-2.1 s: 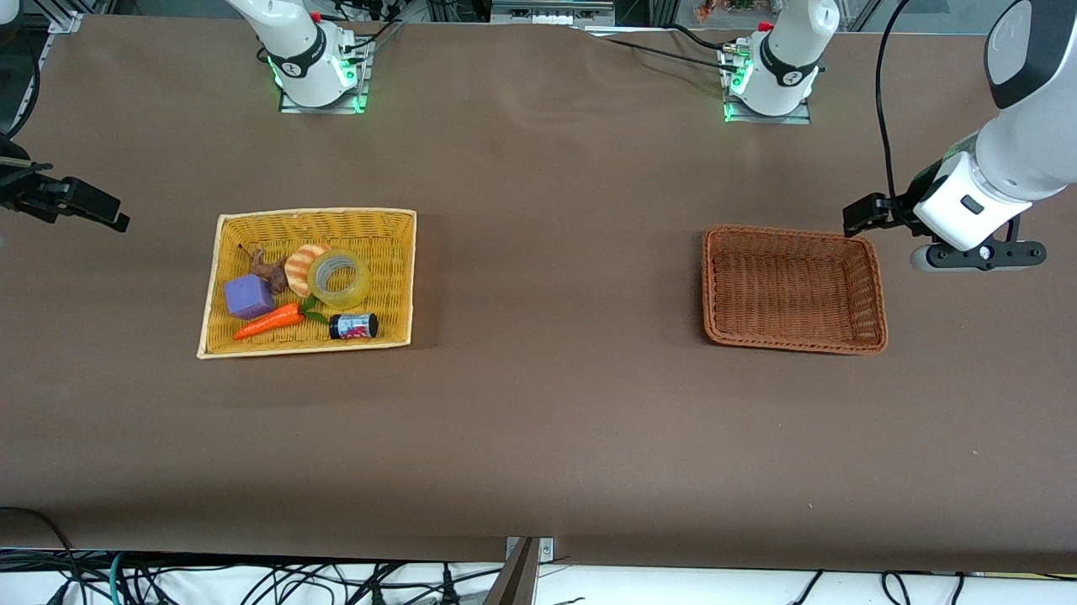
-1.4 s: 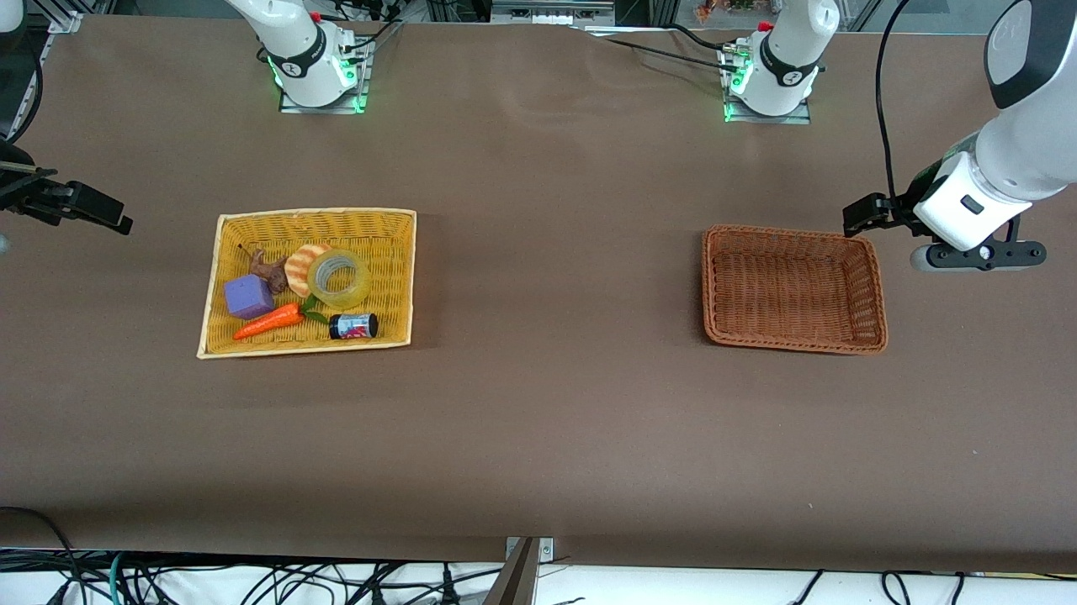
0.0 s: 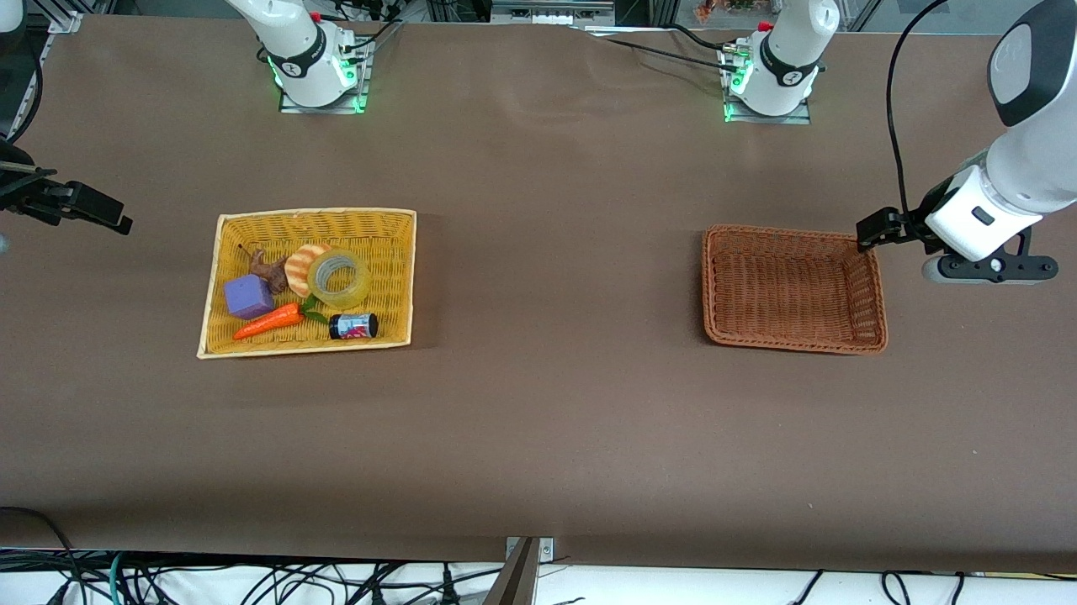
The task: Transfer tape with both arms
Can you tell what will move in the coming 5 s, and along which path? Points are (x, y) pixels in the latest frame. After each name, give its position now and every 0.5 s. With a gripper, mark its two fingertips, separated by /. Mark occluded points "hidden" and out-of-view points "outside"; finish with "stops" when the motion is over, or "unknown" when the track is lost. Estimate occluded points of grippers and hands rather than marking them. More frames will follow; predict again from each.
robot's right gripper: (62, 219)/(126, 228) (62, 219)/(126, 228) (62, 219)/(126, 228) (62, 219)/(126, 228) (62, 219)/(126, 228) (81, 233)/(143, 240) (204, 277)/(257, 282) (292, 266)/(336, 274) (321, 262)/(364, 270) (337, 267)/(379, 274) (345, 271)/(386, 278)

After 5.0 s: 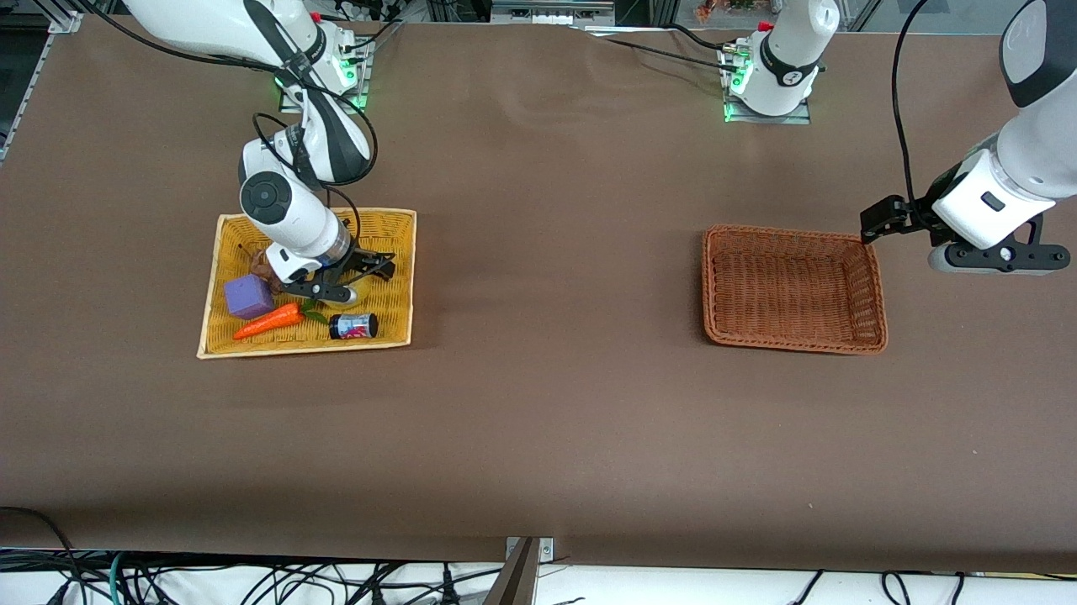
yellowish tape roll: (342, 281) (341, 279) (352, 275) (398, 266) (443, 258) (481, 254) (511, 254) (541, 254) (556, 254) stops
robot's left gripper: (866, 237)/(931, 239) (866, 237)/(931, 239) (866, 237)/(931, 240) (866, 237)/(931, 240) (865, 237)/(930, 240) (861, 245)/(924, 247) (853, 262)/(915, 264) (846, 269)/(907, 271) (835, 269)/(894, 270) (814, 268)/(871, 269) (746, 274)/(801, 274)
robot's right gripper: (345, 271)/(386, 278) (355, 273)/(383, 277) (364, 276)/(374, 277) (354, 267)/(365, 268) (431, 249)/(443, 251) (533, 254)/(544, 257) (572, 244)/(582, 248) (570, 254)/(579, 258) (571, 257)/(580, 261) (568, 254)/(600, 266) (466, 266)/(521, 275)

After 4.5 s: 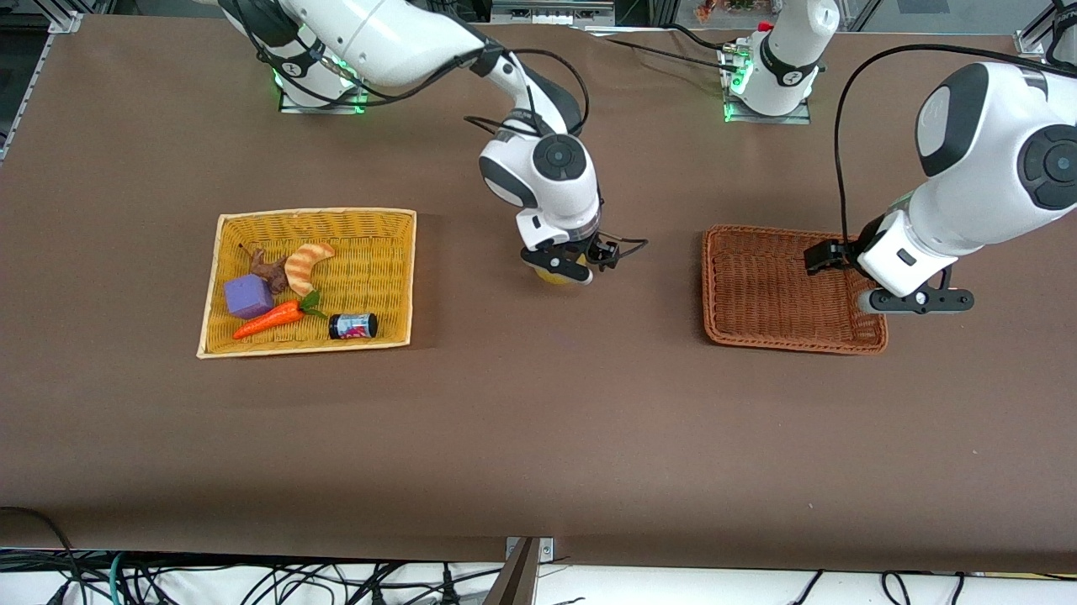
yellowish tape roll: (559, 254) (559, 254) (559, 254) (559, 254) (559, 254) (559, 254) (559, 254) (559, 254) (559, 253) (626, 261) (731, 276)
robot's left gripper: (812, 268)/(870, 269) (740, 275)/(794, 274) (654, 274)/(704, 269) (593, 261)/(638, 254) (563, 259)/(605, 252) (561, 260)/(602, 253) (557, 239)/(598, 234) (561, 243)/(601, 237) (573, 244)/(586, 242) (623, 259)/(634, 258) (751, 277)/(762, 278)
robot's right gripper: (568, 253)/(603, 266) (448, 270)/(504, 278) (226, 317)/(288, 322) (86, 289)/(144, 294) (51, 251)/(117, 252) (40, 226)/(112, 227) (41, 229)/(112, 231) (45, 231)/(116, 233) (48, 232)/(119, 235) (56, 237)/(126, 239) (60, 240)/(130, 242)

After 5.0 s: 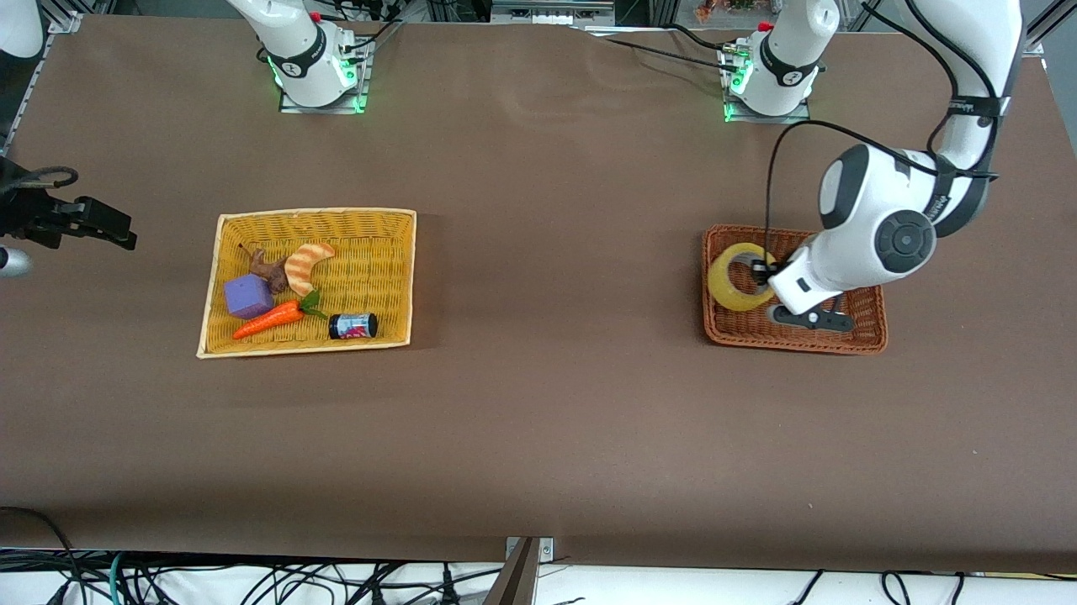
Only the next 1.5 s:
yellowish tape roll: (740, 277) (750, 282) (759, 286) (764, 289)
robot's left gripper: (759, 278)/(770, 280) (784, 290)/(795, 292) (778, 286)/(815, 294) (834, 260)/(893, 270)

